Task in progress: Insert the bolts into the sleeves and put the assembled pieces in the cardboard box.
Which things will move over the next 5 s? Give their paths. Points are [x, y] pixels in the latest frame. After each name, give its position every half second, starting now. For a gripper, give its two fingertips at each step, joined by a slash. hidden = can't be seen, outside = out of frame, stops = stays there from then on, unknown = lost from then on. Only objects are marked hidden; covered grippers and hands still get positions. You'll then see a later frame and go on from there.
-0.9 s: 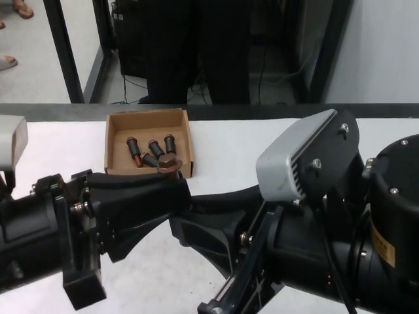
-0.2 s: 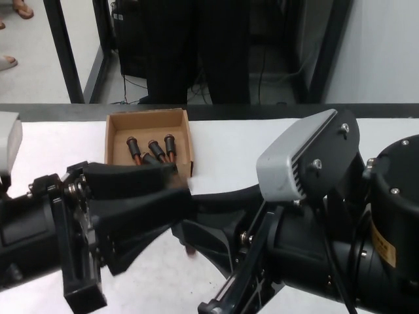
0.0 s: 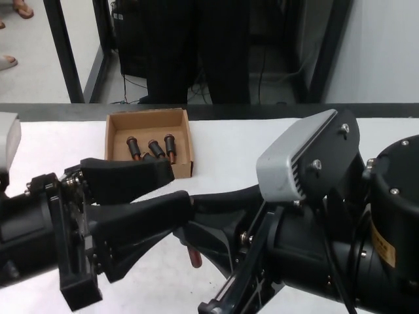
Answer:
copper-colored bolt: [189, 229] [200, 181] [185, 156] [157, 130] [150, 123] [171, 134] [179, 142] [174, 146] [173, 151] stops
dark gray sleeve: hidden hidden hidden [143, 116] [148, 119] [169, 131] [178, 139] [173, 142] [172, 148] [175, 155] [177, 159]
robot's left gripper: [171, 176]/[188, 213] [133, 206]/[140, 219] [112, 207]/[112, 207] [75, 274]/[75, 275] [66, 303]/[66, 304] [57, 285]/[58, 285] [58, 290]/[58, 291] stops
robot's right gripper: [179, 217]/[195, 202] [194, 173]/[211, 162] [176, 140]/[191, 133] [143, 111]/[157, 108] [142, 104]/[154, 102] [174, 128]/[184, 126] [172, 122]/[182, 120] [166, 126]/[176, 124] [167, 140]/[177, 138] [165, 146]/[186, 141] [174, 119]/[174, 119]

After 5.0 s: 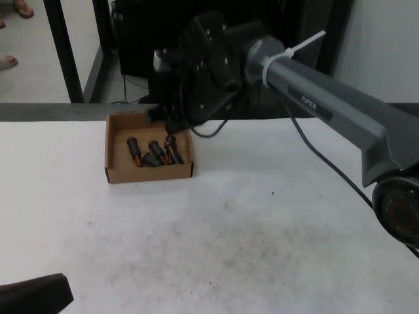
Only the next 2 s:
robot's left gripper: [58, 290]/[58, 291] [55, 284]/[55, 285] [50, 267]/[50, 267] [39, 252]/[39, 252] [24, 241]/[25, 241]
robot's right gripper: [174, 119]/[174, 119] [192, 18]/[192, 18] [230, 34]/[230, 34] [379, 93]/[380, 93] outside

